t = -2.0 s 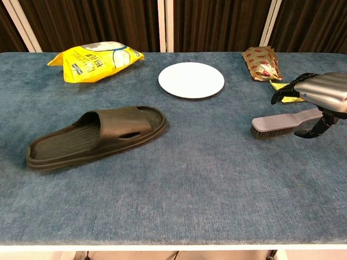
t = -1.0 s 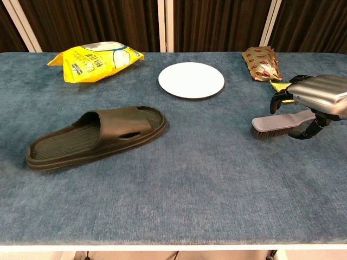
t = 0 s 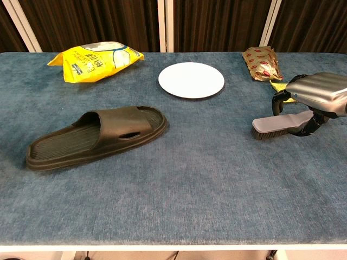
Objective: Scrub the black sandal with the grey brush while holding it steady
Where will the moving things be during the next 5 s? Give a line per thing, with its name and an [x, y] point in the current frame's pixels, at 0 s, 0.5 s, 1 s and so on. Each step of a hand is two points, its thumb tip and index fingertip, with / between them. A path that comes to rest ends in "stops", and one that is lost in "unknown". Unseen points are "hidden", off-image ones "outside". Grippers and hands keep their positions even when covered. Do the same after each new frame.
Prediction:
grey brush: [294, 122] [292, 122] [289, 104] [261, 76] [206, 73] [164, 89] [148, 100] [146, 104] [150, 93] [151, 101] [146, 103]
left robot hand: outside outside [0, 149]/[14, 92] [38, 171]/[62, 119] [54, 167]/[78, 131] [55, 163]/[78, 135] [54, 162]/[77, 135] stops
right robot hand: [287, 131]/[277, 115] [283, 131]/[274, 115] [279, 112]/[272, 95] [252, 85]/[244, 67] [198, 82]/[188, 64] [156, 98]/[146, 82] [140, 110]/[131, 95] [138, 112]/[129, 97] [143, 102]/[135, 85] [144, 109]/[136, 93] [140, 111]/[131, 95]

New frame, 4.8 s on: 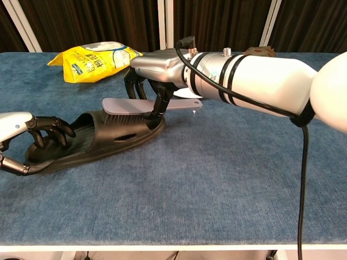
grey brush: [149, 107] [143, 96] [142, 84] [147, 108] [140, 99] [148, 86] [221, 74] [285, 124] [296, 137] stops
left robot hand: [54, 161]/[75, 136] [54, 160]/[75, 136] [55, 160]/[76, 136] [57, 159]/[78, 135] [57, 159]/[78, 135] [56, 159]/[77, 136] [48, 154]/[70, 118] [18, 127]/[32, 76] [12, 126]/[25, 72] [14, 132]/[28, 78] [14, 133]/[28, 79]
right robot hand: [143, 115]/[133, 100] [135, 104]/[127, 89] [134, 92]/[126, 75] [142, 117]/[130, 101] [134, 107]/[124, 92] [138, 94]/[132, 78] [213, 83]/[203, 64] [280, 133]/[267, 115] [290, 147]/[277, 130] [288, 146]/[273, 129] [299, 143]/[272, 111]

